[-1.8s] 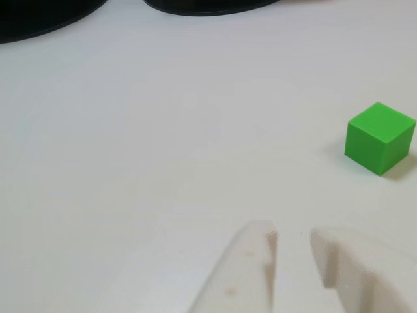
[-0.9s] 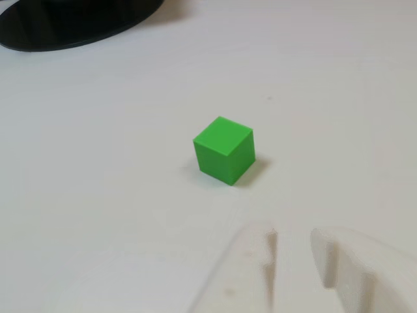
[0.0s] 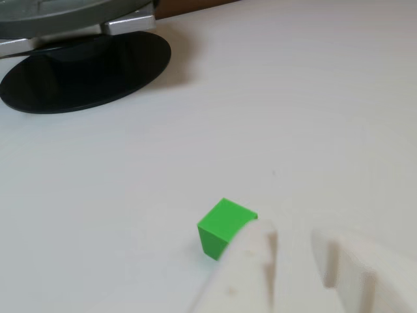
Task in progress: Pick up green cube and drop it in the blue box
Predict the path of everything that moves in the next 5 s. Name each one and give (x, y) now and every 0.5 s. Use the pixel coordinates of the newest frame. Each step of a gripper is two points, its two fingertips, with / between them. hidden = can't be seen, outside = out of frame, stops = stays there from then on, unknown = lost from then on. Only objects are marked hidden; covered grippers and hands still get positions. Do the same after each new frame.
green cube: (229, 231) (228, 251) (227, 271) (211, 136) (212, 164) (227, 199) (280, 190) (334, 182) (322, 163) (320, 163) (313, 200)
white robot gripper: (268, 224)/(315, 231) (268, 224)/(315, 231) (268, 224)/(315, 231) (268, 224)/(315, 231) (268, 224)/(315, 231) (268, 224)/(315, 231) (268, 224)/(315, 231) (268, 224)/(315, 231) (268, 224)/(328, 228) (268, 224)/(362, 225) (268, 224)/(404, 222)

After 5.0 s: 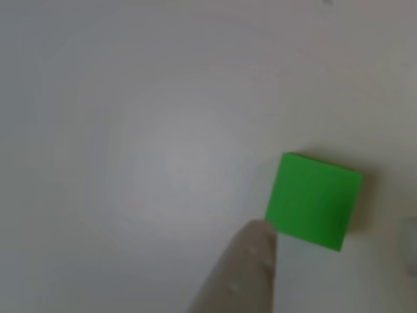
green cube: (313, 200) (314, 193) (324, 204) (352, 212) (370, 207) (373, 202) (371, 203) (379, 245) (375, 245) (374, 245) (367, 246)
white robot gripper: (268, 224)/(404, 222) (268, 224)/(413, 224) (268, 224)/(416, 227) (268, 224)/(416, 229) (268, 224)/(416, 230) (268, 224)/(416, 230) (268, 224)/(416, 230) (268, 224)/(416, 230) (268, 224)/(416, 229) (268, 224)/(416, 228) (268, 224)/(410, 224)

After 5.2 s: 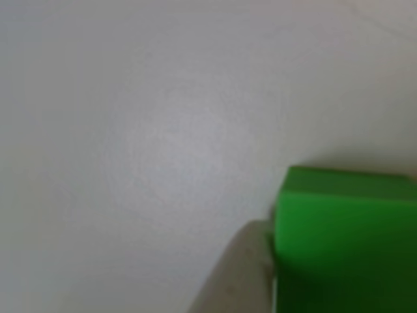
white robot gripper: (268, 224)/(404, 222) (268, 224)/(388, 222) stops

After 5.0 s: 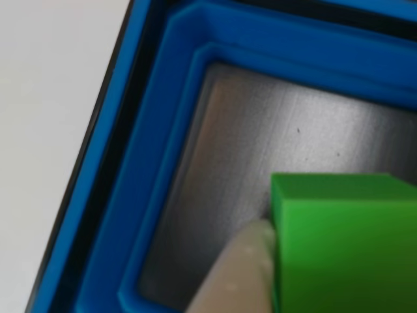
green cube: (352, 248) (262, 201) (226, 182) (226, 182) (241, 201) (265, 232) (289, 263) (274, 207) (259, 150) (260, 154) (262, 159)
white robot gripper: (268, 224)/(388, 222) (268, 224)/(401, 222) (268, 224)/(413, 224) (268, 224)/(416, 224) (268, 224)/(411, 224) (268, 224)/(402, 224) (268, 224)/(393, 223) (268, 224)/(359, 226) (268, 224)/(325, 230) (268, 224)/(316, 230) (268, 224)/(315, 230)

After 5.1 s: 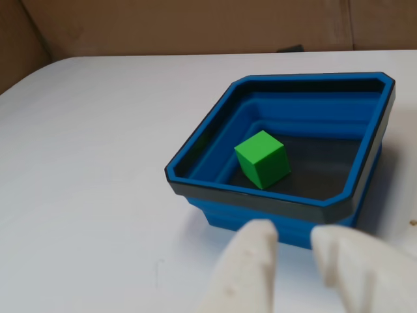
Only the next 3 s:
green cube: (263, 160) (341, 102) hidden hidden hidden hidden hidden

